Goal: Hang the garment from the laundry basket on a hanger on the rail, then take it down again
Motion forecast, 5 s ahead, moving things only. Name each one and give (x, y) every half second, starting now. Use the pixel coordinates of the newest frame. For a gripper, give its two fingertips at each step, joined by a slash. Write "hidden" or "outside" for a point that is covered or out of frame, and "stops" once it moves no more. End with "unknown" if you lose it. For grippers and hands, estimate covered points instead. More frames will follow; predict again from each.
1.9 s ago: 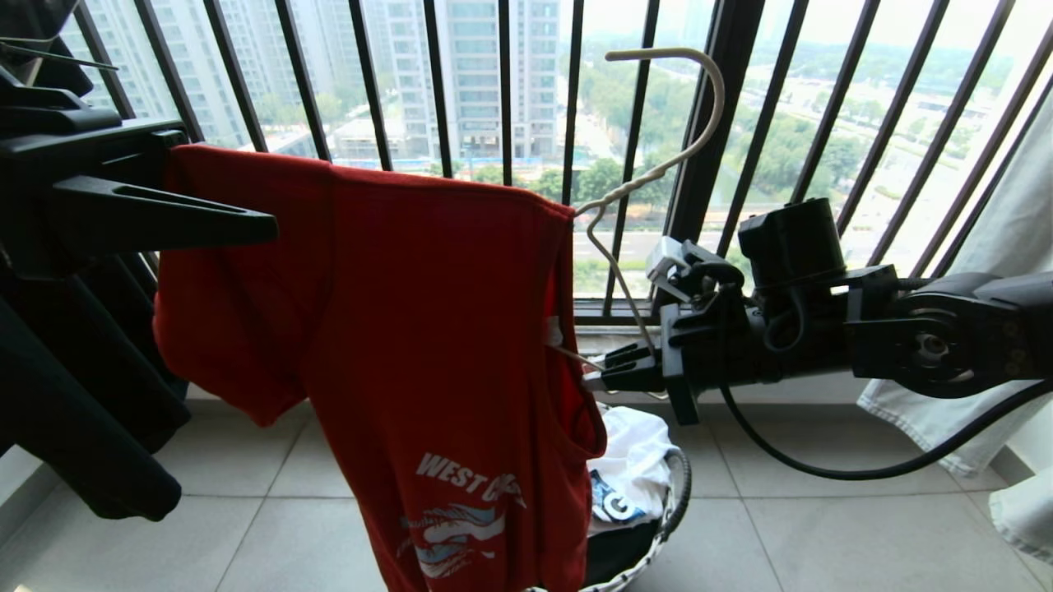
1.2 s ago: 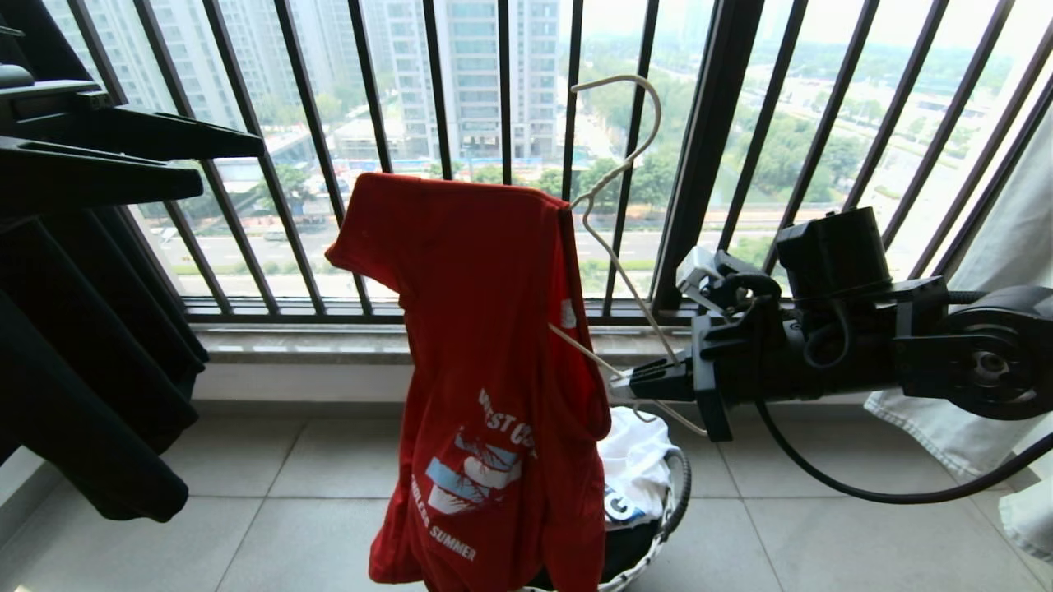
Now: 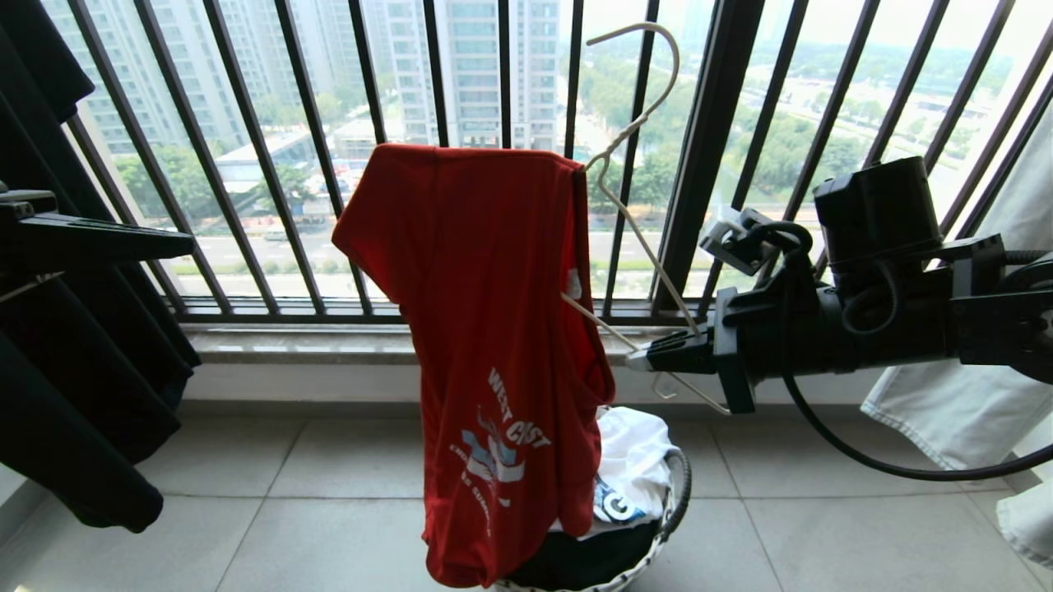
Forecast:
red printed T-shirt: (494, 350) (510, 331) (503, 316) (501, 334) (490, 359) (477, 365) (468, 367) (457, 376) (453, 403) (479, 411) (477, 411)
white wire hanger: (576, 217) (604, 187) (579, 178) (598, 187) (582, 211) (561, 224) (552, 229) (550, 236) (545, 269) (577, 284) (601, 282)
robot's left gripper: (185, 239)/(183, 240) (181, 264)/(179, 264) (186, 256)/(184, 256) (197, 260)/(195, 260) (203, 282)/(201, 282) (205, 297)/(204, 298) (249, 295)/(248, 297) (238, 267)/(237, 268) (269, 263)/(266, 289) (285, 311)/(284, 375) (322, 326)/(313, 409)
robot's right gripper: (631, 356)/(632, 353) (641, 322)/(643, 320) (635, 325)/(637, 323) (663, 335)/(665, 332) (684, 332)/(685, 329) (670, 331)/(670, 328) (678, 345)/(677, 341) (692, 363)/(691, 359) (685, 382)/(684, 378) (720, 388)/(718, 383) (742, 399)/(741, 394)

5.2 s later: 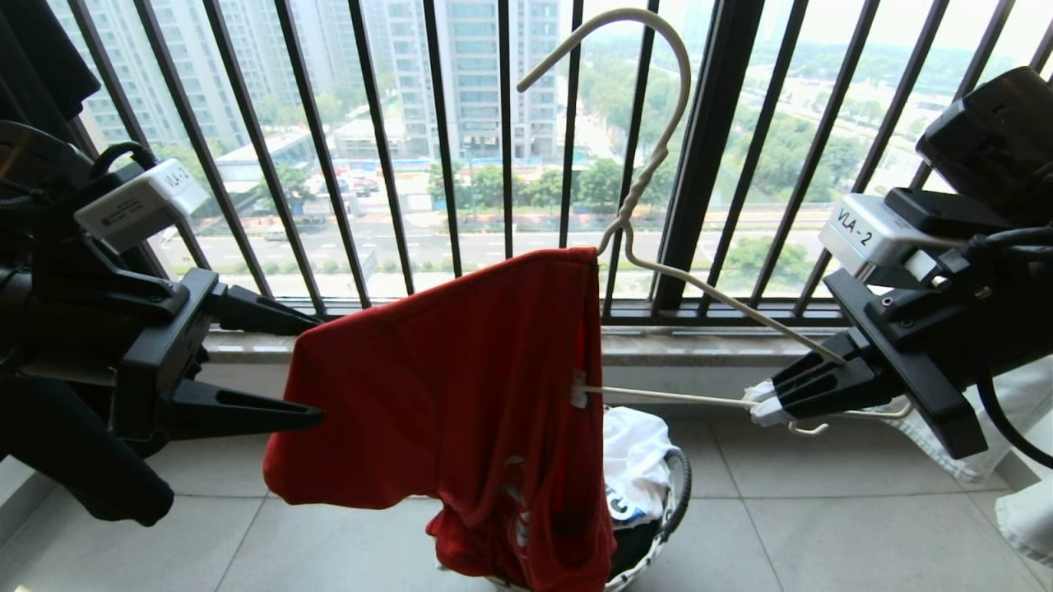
red printed T-shirt: (469, 411) (475, 408) (480, 405) (468, 410) (473, 414) (471, 400) (473, 389) (475, 381) stops
white wire hanger: (605, 280) (615, 271) (625, 263) (626, 267) (622, 274) (622, 256) (624, 240) (624, 229) stops
robot's left gripper: (328, 325)/(316, 410) (338, 289)/(330, 375) (384, 278)/(368, 376) (406, 291)/(380, 401) (410, 297)/(384, 407) (415, 320)/(389, 425) (425, 312)/(406, 408) (426, 297)/(418, 389) (420, 286)/(412, 384) (417, 305)/(414, 350) (417, 319)/(415, 336)
robot's right gripper: (752, 406)/(750, 401) (759, 415)/(757, 410) (772, 396)/(769, 391) (775, 393)/(773, 388) (776, 386)/(774, 381) (776, 363)/(773, 358) (779, 356)/(776, 351) (776, 347)/(774, 342) (776, 337)/(773, 333) stops

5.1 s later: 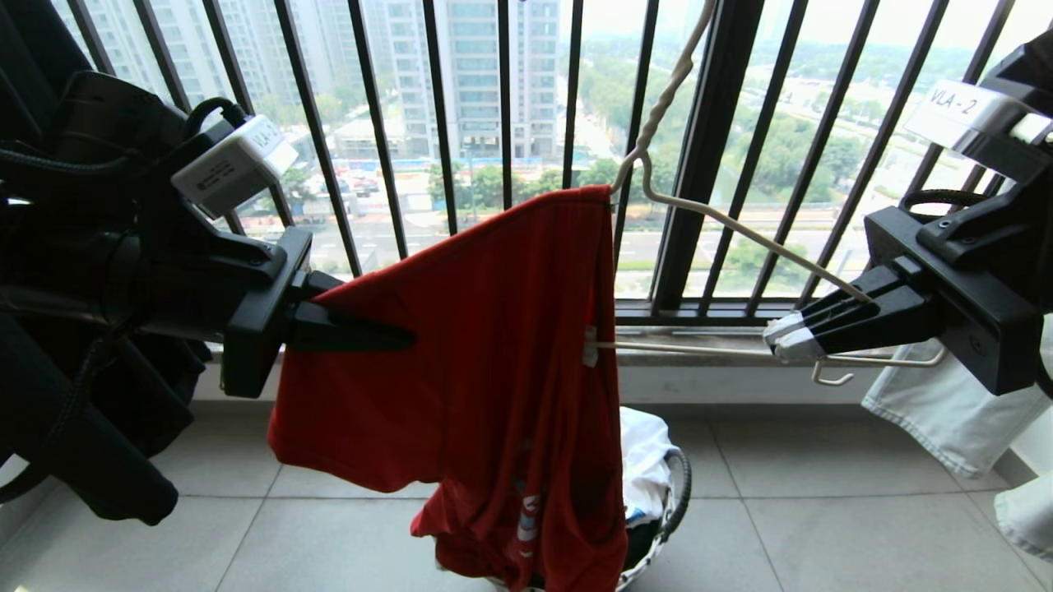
red printed T-shirt: (474, 380) (477, 417) (456, 403) (444, 374) (428, 363) (426, 363) (420, 352) (414, 346) stops
white wire hanger: (625, 224) (628, 282) (578, 266) (545, 211) (516, 195) (510, 193) (501, 176) (492, 167) stops
robot's left gripper: (416, 320)/(415, 336) (414, 319)/(413, 333) (396, 306)/(396, 317) (367, 288)/(366, 294) (348, 277)/(346, 282) (347, 274)/(345, 279) (335, 263)/(332, 268) (323, 255)/(319, 260) stops
robot's right gripper: (773, 335)/(770, 330) (784, 362)/(750, 305) (786, 370)/(745, 297) (807, 309)/(772, 262) (873, 307)/(851, 296) (799, 361)/(799, 361) (697, 362)/(697, 363) (593, 367)/(623, 375) (573, 392)/(612, 398) (564, 404)/(598, 407) (575, 409)/(576, 409)

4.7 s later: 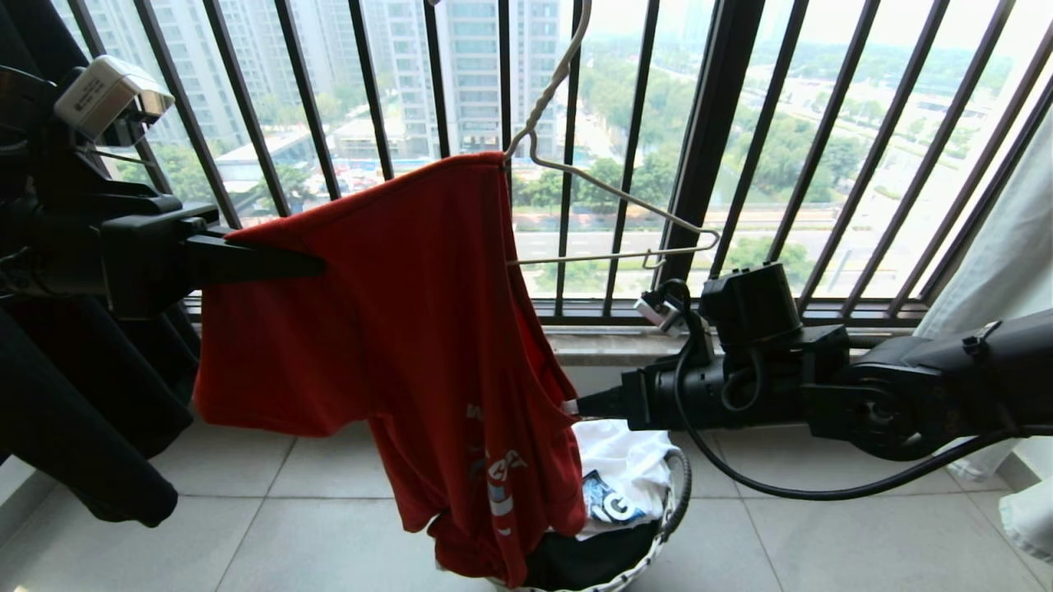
red printed T-shirt: (410, 347) (408, 347) (408, 342) (410, 349) (412, 355) (414, 362) (409, 362) (403, 364) (396, 368) stops
white wire hanger: (485, 168) (484, 168) (482, 169) (485, 189) (488, 209) (490, 227) (490, 226) (492, 233) (493, 239) (494, 247) (496, 256)
robot's left gripper: (320, 254)/(316, 258) (316, 252)/(312, 256) (305, 246)/(300, 250) (305, 246)/(300, 250) (306, 248)/(302, 252) (301, 243)/(295, 246) (297, 240)/(291, 244) (293, 238)/(286, 241) stops
robot's right gripper: (566, 409)/(589, 410) (579, 388)/(580, 388) (602, 366)/(603, 366) (631, 335)/(632, 335) (645, 321)/(646, 322) (629, 337)/(630, 337) (625, 340)/(626, 340) (618, 334)/(619, 334) (608, 336)/(609, 336) (604, 336)/(605, 336) (613, 325)/(613, 325)

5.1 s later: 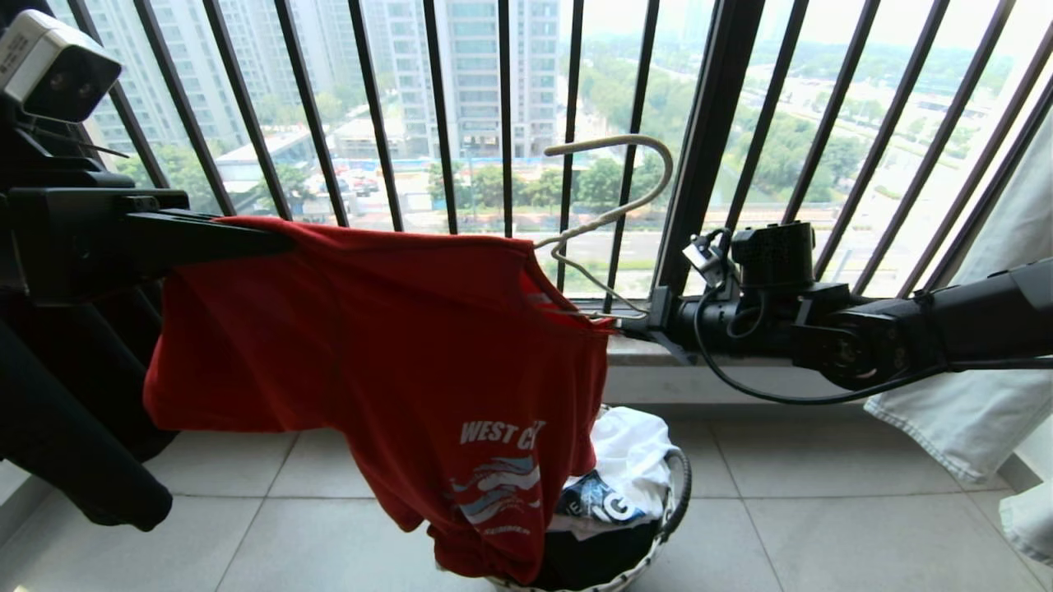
red printed T-shirt: (392, 372) (385, 390) (385, 396) (377, 403) (369, 414) (359, 416) (367, 406) (363, 412) (339, 423) (319, 429) (321, 430)
white wire hanger: (497, 258) (485, 297) (482, 308) (467, 329) (454, 349) (433, 356) (425, 335) (420, 347) (387, 397) (345, 447) (338, 456)
robot's left gripper: (285, 233)/(278, 235) (276, 226)/(266, 228) (276, 226)/(266, 227) (267, 221)/(257, 222) (264, 219)/(253, 219) (254, 211)/(244, 212) (252, 208)/(243, 208) (254, 208)/(245, 208) (248, 206)/(240, 206) stops
robot's right gripper: (613, 324)/(614, 325) (611, 326)/(612, 327) (608, 331)/(609, 331) (597, 355)/(598, 356) (583, 378)/(584, 379) (587, 403)/(588, 403) (611, 386)/(612, 386) (600, 387)/(601, 387) (580, 408)/(587, 408) (580, 420)/(609, 422) (635, 419)/(636, 419)

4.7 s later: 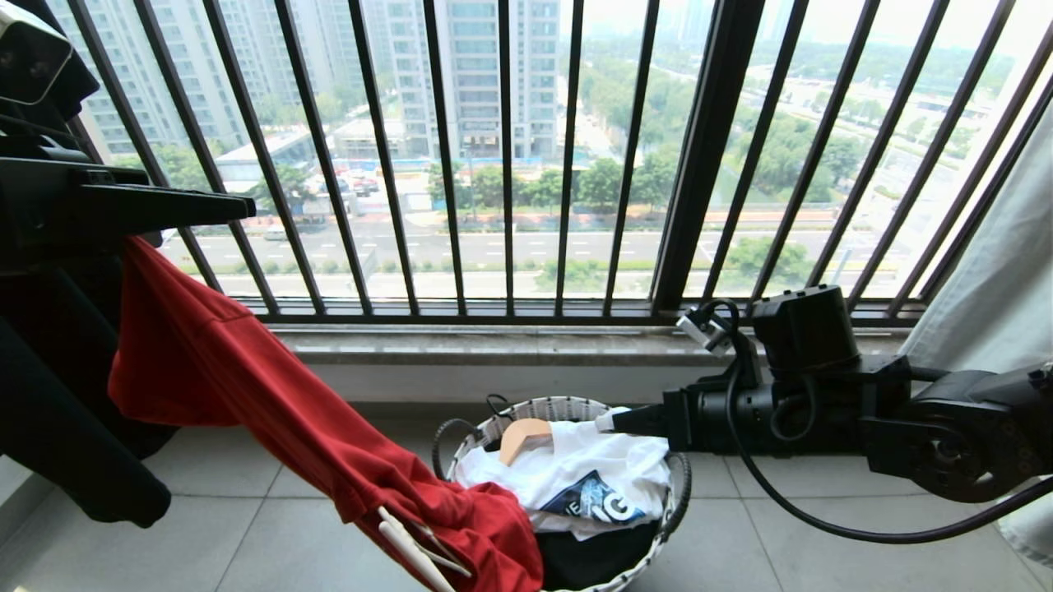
red printed T-shirt: (319, 431) (323, 429) (329, 429) (329, 430) (327, 431) (330, 428) (332, 423) (329, 401) (325, 379) (323, 363) (326, 368)
white wire hanger: (334, 457) (341, 455) (349, 454) (350, 454) (350, 454) (348, 448) (346, 438) (351, 403) (356, 368) (361, 341) (365, 342)
robot's left gripper: (244, 203)/(235, 203) (252, 206)/(244, 206) (261, 210)/(254, 210) (264, 213)/(257, 212) (264, 214)/(257, 214) (261, 213)/(254, 212) (258, 200)/(251, 199) (256, 138)/(247, 134) (278, 92)/(269, 86) (276, 86)/(268, 81) (283, 97)/(275, 92)
robot's right gripper: (600, 425)/(627, 427) (680, 384)/(681, 384) (982, 342)/(984, 343) outside outside outside outside outside outside outside (782, 404)/(783, 403)

